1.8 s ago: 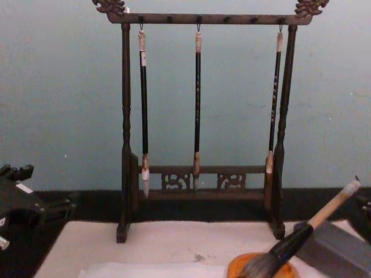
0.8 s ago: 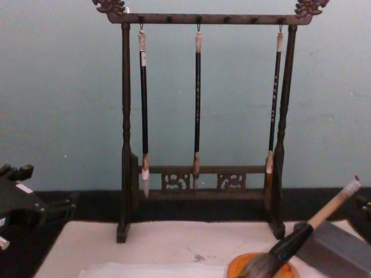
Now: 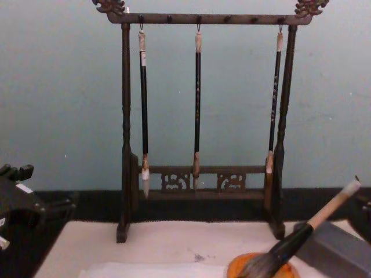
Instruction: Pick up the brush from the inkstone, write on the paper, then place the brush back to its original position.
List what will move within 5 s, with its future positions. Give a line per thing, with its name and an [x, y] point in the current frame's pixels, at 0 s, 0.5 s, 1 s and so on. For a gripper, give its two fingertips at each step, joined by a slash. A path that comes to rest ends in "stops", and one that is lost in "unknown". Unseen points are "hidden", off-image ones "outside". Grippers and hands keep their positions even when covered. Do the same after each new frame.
robot's right gripper: [359, 196]/outside [359, 196]/outside [359, 196]/outside outside outside outside [362, 179]/outside [333, 172]/[349, 204] [328, 168]/[344, 200] [330, 173]/[342, 196] [335, 181]/[339, 189]

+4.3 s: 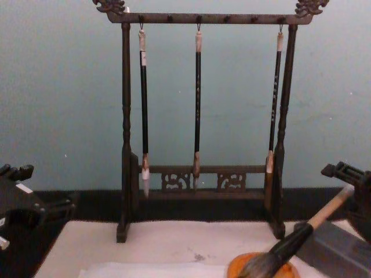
large calligraphy brush: [293, 237] [293, 237] [293, 237] [294, 225] [287, 192] [262, 179] [225, 187] [197, 202] [208, 207] [217, 200] [201, 191]
robot's right gripper: [329, 170]/[343, 198] [333, 178]/[340, 192] [336, 182]/[339, 188] [330, 161]/[333, 167] [313, 110]/[317, 115] [260, 87]/[266, 88] [203, 90]/[210, 89] [172, 117]/[179, 115] [185, 122]/[192, 120] [197, 114]/[204, 112] [183, 95]/[190, 93]

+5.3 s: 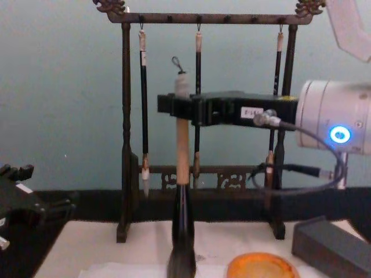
large calligraphy brush: [183, 191] [184, 210] [201, 212] [211, 207] [207, 196] [233, 177] [284, 185] [298, 211] [305, 233] [300, 235] [297, 232]
robot's right gripper: [163, 99]/[170, 97] [160, 124]/[167, 122] [182, 126]/[189, 124] [197, 121]/[204, 119] [191, 108]/[198, 107] [245, 78]/[251, 81] [325, 111]/[328, 118] [342, 157]/[344, 166] [348, 175]/[352, 182] [341, 175]/[344, 182] [338, 175]/[341, 182]

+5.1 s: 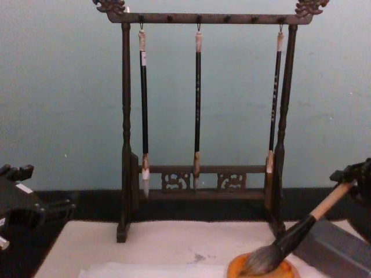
robot's right gripper: [339, 176]/[342, 183] [341, 180]/[344, 187] [338, 176]/[344, 189] [334, 167]/[347, 198] [333, 164]/[350, 201] [356, 166]/outside [358, 130]/outside [327, 155]/outside [316, 186]/[365, 169] stops

